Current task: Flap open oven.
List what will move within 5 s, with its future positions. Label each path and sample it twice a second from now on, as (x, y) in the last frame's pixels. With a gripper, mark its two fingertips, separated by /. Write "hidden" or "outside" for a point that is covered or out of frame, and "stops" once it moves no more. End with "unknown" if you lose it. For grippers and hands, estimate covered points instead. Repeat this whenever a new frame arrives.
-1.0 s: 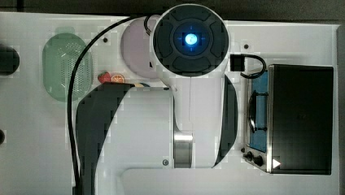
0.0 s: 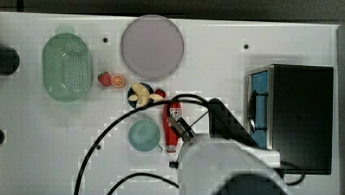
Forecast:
blue oven door with black handle: (259, 111) (259, 111) (259, 111) (259, 111) (259, 111) (259, 111) (254, 111) (248, 111) (242, 111) (234, 110) (229, 109)
gripper: (201, 150)/(190, 136) (208, 144)/(200, 134) (244, 128)/(234, 122) (268, 114)/(258, 112) (273, 122)/(264, 120) (271, 116)/(261, 115) (266, 114)/(257, 114) (254, 111)/(245, 111) (236, 110)/(228, 111) (219, 112)/(212, 113) (211, 116)/(205, 116)

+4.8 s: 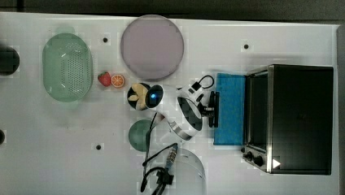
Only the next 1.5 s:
gripper: (213, 114)/(206, 115) (211, 113)/(204, 114) (197, 107)/(191, 105) (193, 87)/(186, 82)

